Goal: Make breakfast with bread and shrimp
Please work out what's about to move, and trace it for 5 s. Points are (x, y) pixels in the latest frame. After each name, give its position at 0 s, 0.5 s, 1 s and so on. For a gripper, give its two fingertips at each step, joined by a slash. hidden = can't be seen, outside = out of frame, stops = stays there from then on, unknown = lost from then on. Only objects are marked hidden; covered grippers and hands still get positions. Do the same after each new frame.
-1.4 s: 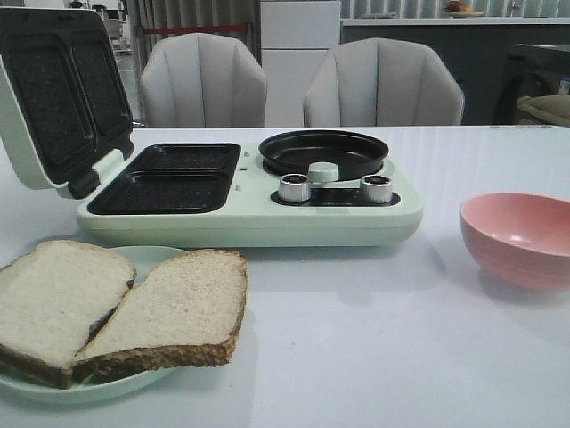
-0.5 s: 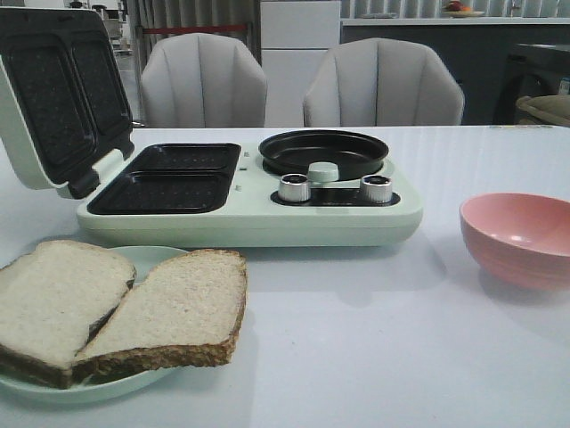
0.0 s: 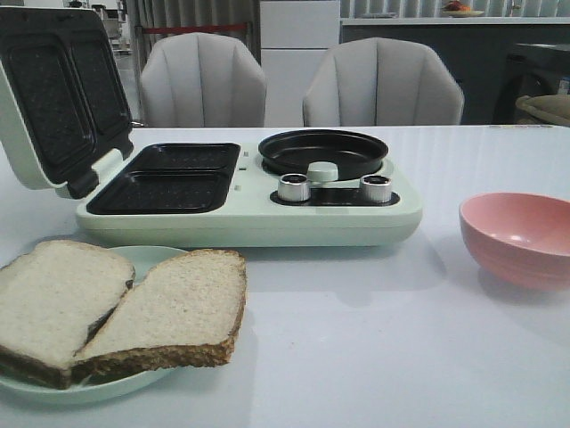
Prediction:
bread slice: (59, 309) (59, 309) (59, 309) (59, 309) (59, 309) (59, 309) (59, 309) (59, 309) (59, 309) (62, 296) (67, 226)
bread slice: (173, 311) (173, 311) (173, 311) (173, 311) (173, 311) (173, 311) (173, 311) (173, 311) (173, 311) (170, 313) (184, 315)

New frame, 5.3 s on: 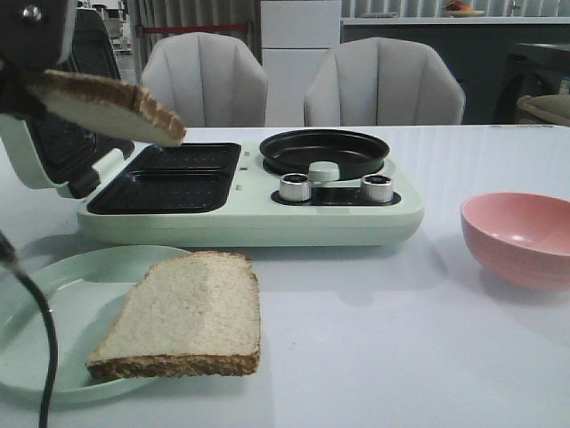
bread slice: (105, 107) (166, 78) (172, 100) (176, 123) (180, 145) (179, 149) (178, 152) stops
robot's left gripper: (28, 83)/(24, 107) (118, 55)/(118, 73) (156, 96)/(157, 110) (156, 147)/(156, 160) (148, 142)/(150, 169) (135, 98)/(152, 135) (96, 98)/(125, 129) outside/(118, 7) outside outside outside

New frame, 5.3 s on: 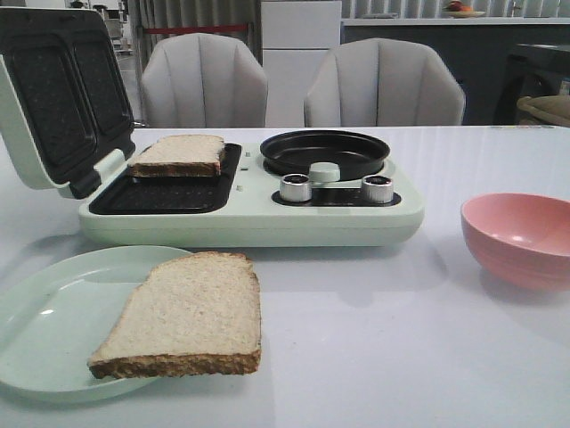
bread slice: (186, 317) (186, 317) (186, 317) (186, 317) (186, 317) (186, 316) (187, 315) (183, 286) (160, 142) (156, 141) (167, 170)
robot's right gripper: outside outside outside outside (378, 184)/(443, 211) (241, 247)/(298, 276) (214, 281)/(262, 308) (212, 248)/(234, 262) (178, 78)/(197, 96) (164, 102)/(180, 116) (172, 139)/(211, 158)

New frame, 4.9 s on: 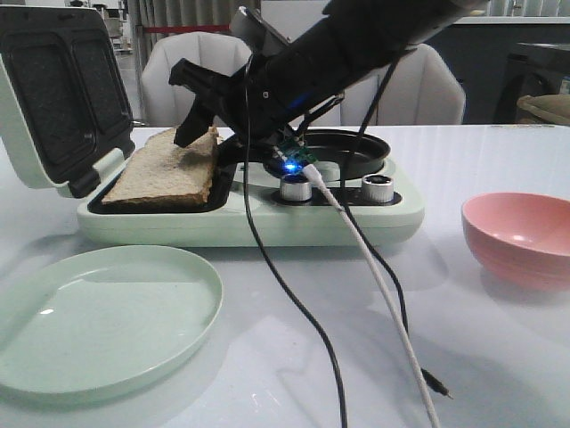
robot's right gripper: (176, 136)/(208, 154) (190, 125)/(233, 141) (363, 14)/(410, 13) outside outside outside outside stops

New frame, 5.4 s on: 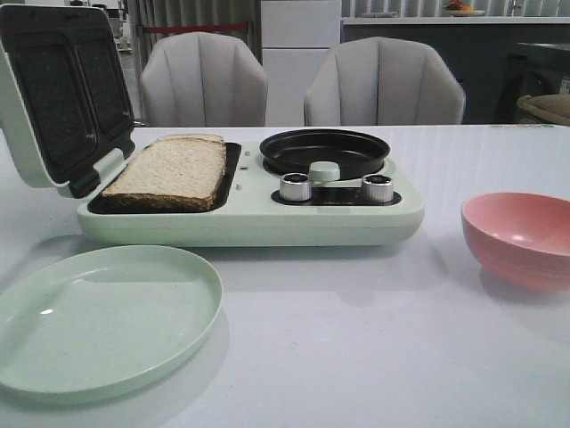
mint green sandwich maker lid: (65, 95) (136, 136) (164, 151) stops
robot's left gripper: (4, 47)/(13, 19) (151, 78)/(166, 56) (193, 145)/(212, 134) (132, 85)/(153, 81) outside outside outside outside outside outside outside

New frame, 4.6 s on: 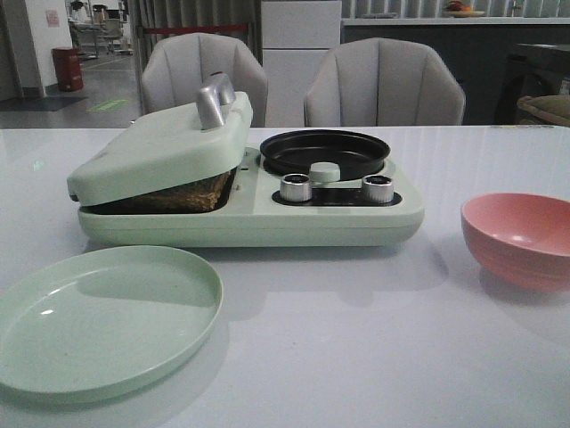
pink bowl: (526, 240) (526, 240) (526, 240) (520, 224) (510, 197) (493, 129) (395, 29) (334, 67) (327, 84) (344, 56) (356, 31)
orange shrimp: hidden hidden hidden hidden hidden hidden (374, 56) (329, 107) (332, 136) (343, 160) (343, 160)
robot's right gripper: outside outside outside (553, 195)/outside (551, 226)/outside (530, 131)/(546, 134) (433, 26)/(448, 28) (359, 42)/(372, 35) (342, 42)/(352, 29) (377, 27)/(390, 19) (394, 23)/(409, 24)

